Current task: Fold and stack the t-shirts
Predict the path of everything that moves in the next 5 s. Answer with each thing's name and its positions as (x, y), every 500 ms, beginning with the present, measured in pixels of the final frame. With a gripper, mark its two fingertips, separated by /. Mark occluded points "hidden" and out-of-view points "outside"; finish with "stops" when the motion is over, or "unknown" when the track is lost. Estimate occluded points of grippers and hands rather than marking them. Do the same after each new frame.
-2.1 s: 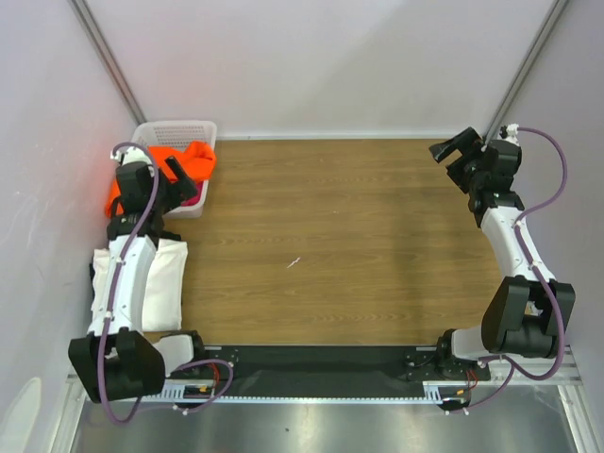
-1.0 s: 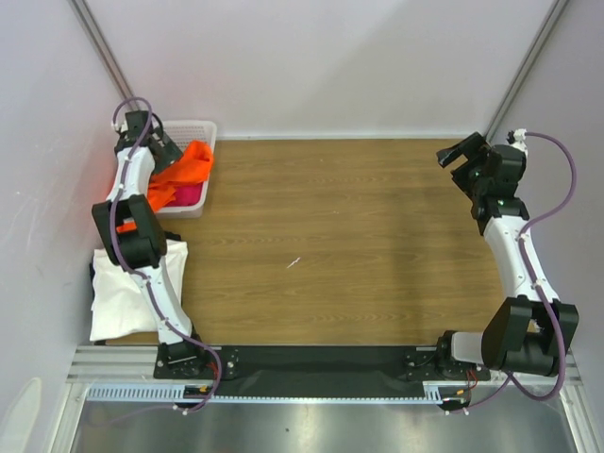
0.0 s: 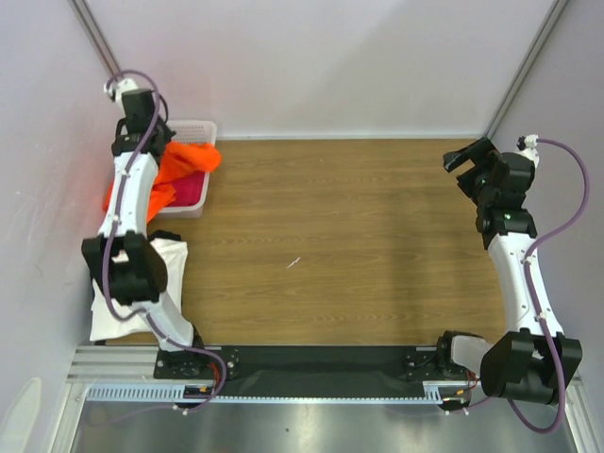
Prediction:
orange t-shirt: (160, 176) (261, 162) (348, 157) (337, 212) (288, 193) (275, 203) (297, 237) (303, 241) stops
robot's left gripper: (160, 134)/(160, 134) (222, 57)/(222, 57) (308, 91)/(308, 91) (295, 202)/(295, 202) (269, 130)/(269, 130) (327, 145)/(327, 145) (333, 176)/(362, 191) (244, 242)/(274, 233) (222, 255)/(249, 239) (213, 256)/(235, 240) (218, 256)/(230, 246)
robot's right gripper: (447, 155)/(467, 178) (447, 155)/(469, 177) (454, 155)/(478, 175) (444, 178)/(469, 198) (398, 201)/(426, 213) (427, 183)/(455, 202) (424, 191)/(452, 207) (339, 239)/(365, 225) (325, 258)/(346, 234) (330, 254)/(352, 232) (329, 245)/(353, 223)

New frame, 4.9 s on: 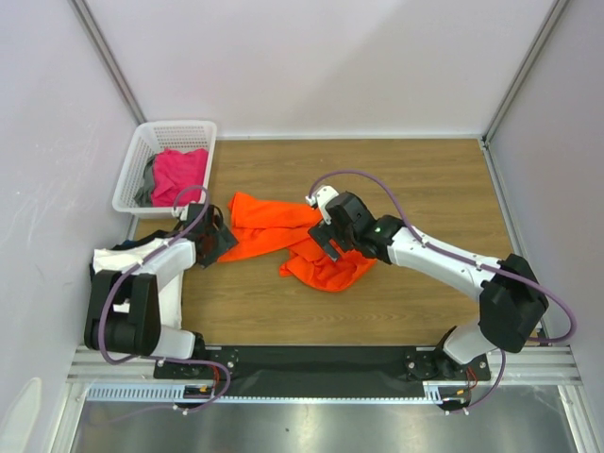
orange t-shirt: (303, 241) (304, 240) (305, 237) (303, 236) (307, 234) (315, 236) (319, 227) (324, 222) stops
robot's left gripper: (215, 258)/(233, 244) (223, 247)/(223, 247) (220, 211)/(220, 211) (217, 207)/(217, 207) (190, 195)/(190, 195) (213, 174)/(213, 174) (253, 148)/(253, 148) (236, 163)/(264, 152) (214, 239)/(241, 230) (210, 229)/(237, 219) (208, 229)/(236, 219)
robot's right gripper: (330, 246)/(353, 224) (326, 253)/(348, 232) (328, 266)/(342, 245) (338, 239)/(338, 239) (365, 203)/(365, 203) (411, 196)/(411, 196) (403, 193)/(403, 193) (396, 168)/(420, 179) (360, 243)/(384, 251) (342, 269)/(365, 271) (365, 270)/(365, 270)

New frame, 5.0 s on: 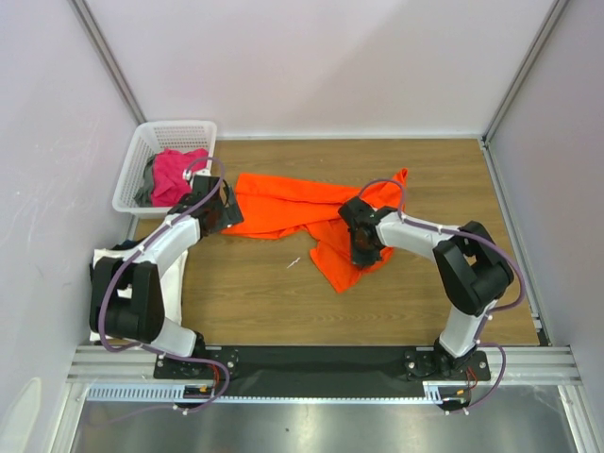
orange t-shirt: (323, 219) (337, 234) (346, 243) (349, 245) stops
robot's left gripper: (208, 229)/(236, 218) (219, 236)/(244, 227) (224, 258)/(251, 250) (233, 272)/(258, 266) (242, 235)/(271, 229) (243, 216)/(269, 208) (236, 208)/(262, 199) (236, 209)/(261, 199) (242, 210)/(267, 199) stops
robot's right gripper: (362, 267)/(362, 267) (410, 291)/(410, 291) (419, 284)/(419, 284) (427, 280)/(427, 280) (422, 267)/(446, 284) (415, 227)/(428, 237) (408, 237)/(420, 247) (413, 240)/(413, 240) (411, 230)/(423, 238) (414, 231)/(425, 239) (418, 232)/(419, 233)

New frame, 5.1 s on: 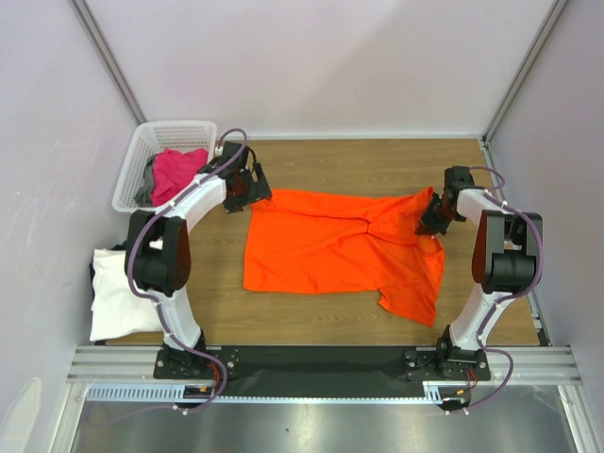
orange t-shirt: (351, 248) (351, 248) (351, 248) (351, 248) (350, 247) (347, 240) (343, 233) (335, 195) (329, 161) (323, 200) (321, 287)
robot's left gripper: (243, 209)/(268, 199) (246, 206)/(267, 195) (246, 208)/(265, 198) (247, 207)/(264, 199) (250, 204)/(258, 200) (252, 199)/(252, 199) (248, 150)/(248, 150) (240, 116)/(240, 116) (205, 103)/(205, 103) (150, 164)/(150, 164) (132, 222)/(132, 222)
robot's right gripper: (417, 232)/(417, 232) (415, 230)/(415, 230) (415, 230)/(415, 230) (416, 230)/(416, 230) (416, 231)/(416, 231) (417, 217)/(417, 217) (422, 156)/(422, 156) (430, 117)/(430, 117) (450, 95)/(450, 95) (494, 147)/(494, 147) (521, 209)/(521, 209)

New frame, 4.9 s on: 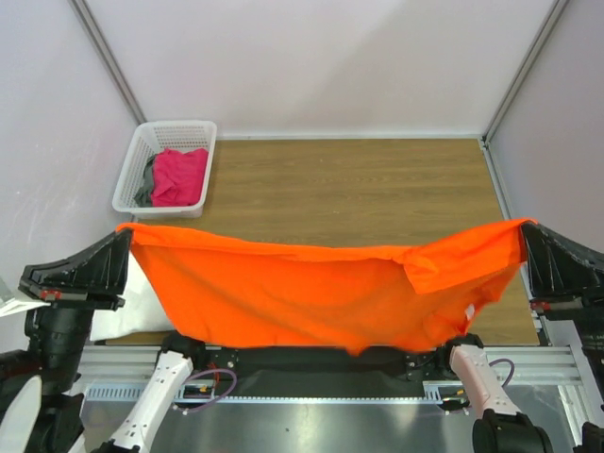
orange t-shirt: (321, 288) (326, 281) (330, 274) (334, 263) (335, 244) (334, 249) (333, 254) (332, 258) stops
robot's left gripper: (127, 222)/(127, 222) (209, 206)/(209, 206) (235, 203)/(235, 203) (247, 173)/(247, 173) (249, 171)/(249, 171) (244, 175)/(244, 175) (232, 188)/(232, 188) (232, 202)/(232, 202) (231, 211)/(231, 211) stops
robot's right gripper: (529, 211)/(529, 211) (454, 183)/(454, 183) (425, 191)/(425, 191) (414, 161)/(414, 161) (409, 153)/(409, 153) (412, 170)/(412, 170) (415, 194)/(415, 194) (417, 214)/(417, 214) (416, 223)/(416, 223) (418, 220)/(418, 220) (418, 226)/(418, 226)

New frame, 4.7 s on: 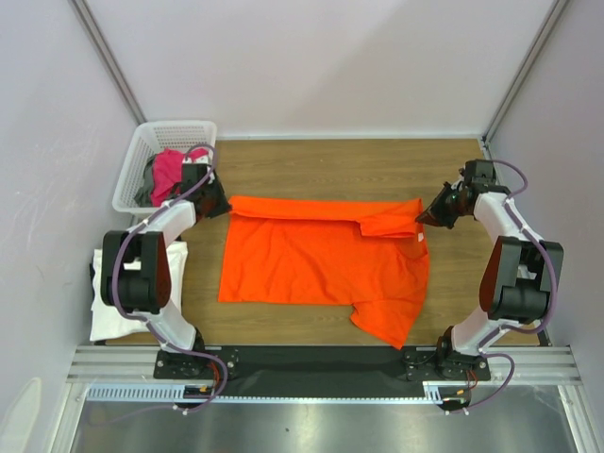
orange t-shirt: (332, 261) (332, 262) (332, 263) (332, 263) (332, 263) (334, 258) (336, 242) (336, 224) stops
robot's left gripper: (229, 208)/(229, 208) (229, 219)/(229, 219) (229, 229)/(229, 229) (217, 212)/(238, 205) (250, 197)/(262, 194) (260, 214)/(263, 213) (264, 196)/(268, 195) (269, 180)/(273, 178) (289, 147)/(304, 140) (340, 199)/(354, 190) (348, 211)/(361, 203)
robot's right gripper: (418, 220)/(418, 220) (416, 238)/(416, 238) (415, 243)/(415, 243) (413, 211)/(429, 225) (396, 207)/(411, 218) (389, 216)/(403, 225) (387, 192)/(400, 201) (386, 177)/(398, 186) (407, 161)/(421, 172) (403, 209)/(416, 221) (401, 211)/(413, 221)

